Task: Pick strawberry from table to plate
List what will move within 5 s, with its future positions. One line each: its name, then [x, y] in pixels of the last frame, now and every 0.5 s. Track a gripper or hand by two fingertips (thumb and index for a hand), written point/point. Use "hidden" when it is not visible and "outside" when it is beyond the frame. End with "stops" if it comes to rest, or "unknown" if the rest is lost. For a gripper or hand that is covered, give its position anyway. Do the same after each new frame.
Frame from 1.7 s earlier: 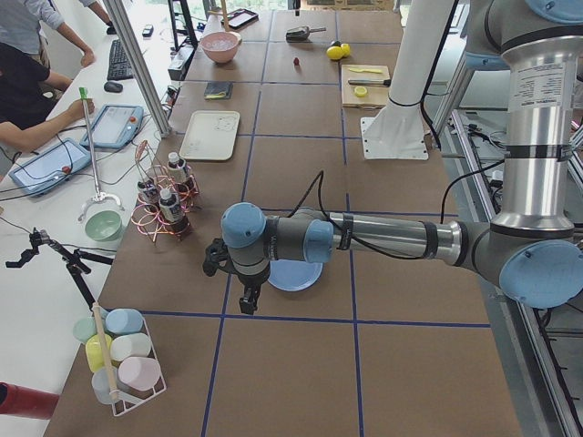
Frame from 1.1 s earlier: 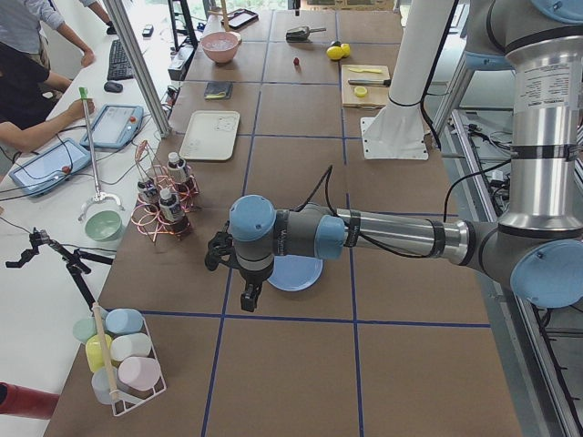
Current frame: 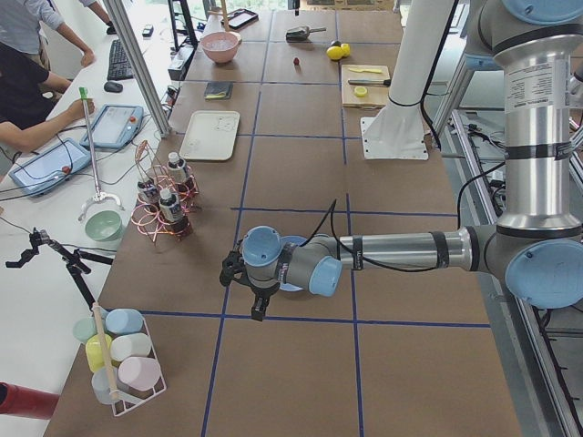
blue plate: [294, 264] [294, 264] [294, 264] [293, 248] [292, 226] [290, 203] [294, 149] [296, 132] stops
robot's left gripper: [262, 313]/[272, 284] [277, 305]/[283, 280] [284, 301]/[290, 278] [287, 299]/[292, 281] [289, 288]/[289, 286] [282, 236]/[282, 234] [290, 166]/[290, 165] [300, 150]/[300, 149] [301, 149]/[301, 148] [301, 151]/[301, 146] [292, 149]/[290, 136]
robot's right gripper: [298, 17]/[296, 11] [298, 17]/[296, 11] [298, 17]/[296, 11] [298, 17]/[296, 11] [298, 17]/[296, 11] [298, 16]/[295, 10] [298, 16]/[295, 10] [298, 16]/[295, 11] [298, 16]/[295, 11] [298, 18]/[296, 12] [296, 30]/[295, 24]

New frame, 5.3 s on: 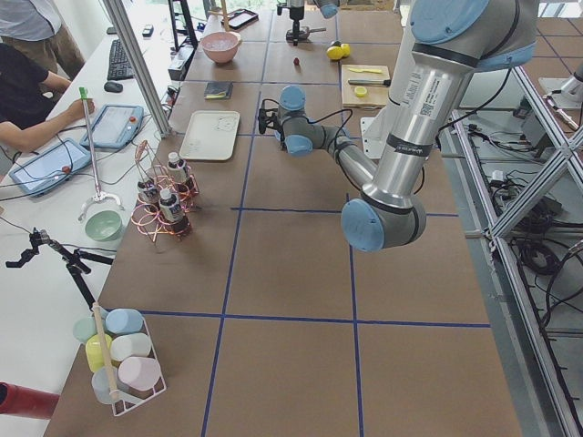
robot's right gripper: [296, 46]/[296, 39] [300, 63]/[300, 55] [299, 67]/[299, 59] [298, 67]/[298, 61] [296, 64]/[296, 61] [293, 72]/[293, 69] [297, 102]/[298, 100] [298, 126]/[300, 123] [297, 133]/[298, 130] stops

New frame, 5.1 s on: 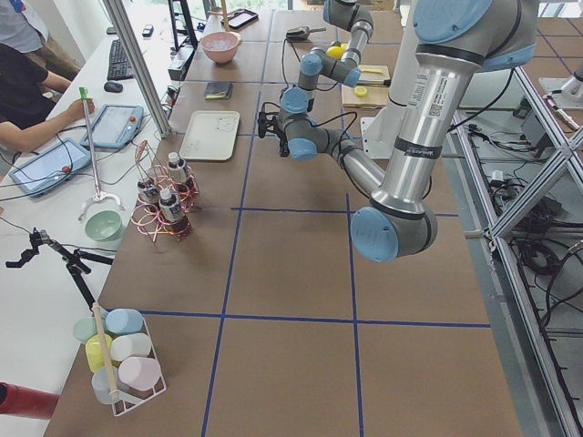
standing person's left hand: outside outside outside outside [75, 27]/[73, 33] [84, 18]/[83, 24] outside outside outside outside outside
robot's left gripper: [282, 155]/[283, 138] [280, 161]/[281, 145] [270, 190]/[276, 174] [253, 239]/[265, 223] [247, 283]/[259, 262] [264, 306]/[276, 275] [267, 308]/[278, 277] [267, 309]/[277, 278] [272, 314]/[281, 282] [273, 317]/[282, 285] [274, 319]/[282, 287]
robot's right gripper: [297, 137]/[301, 127] [298, 116]/[302, 105] [294, 74]/[295, 65] [291, 37]/[290, 29] [293, 19]/[291, 12] [295, 17]/[292, 10] stops

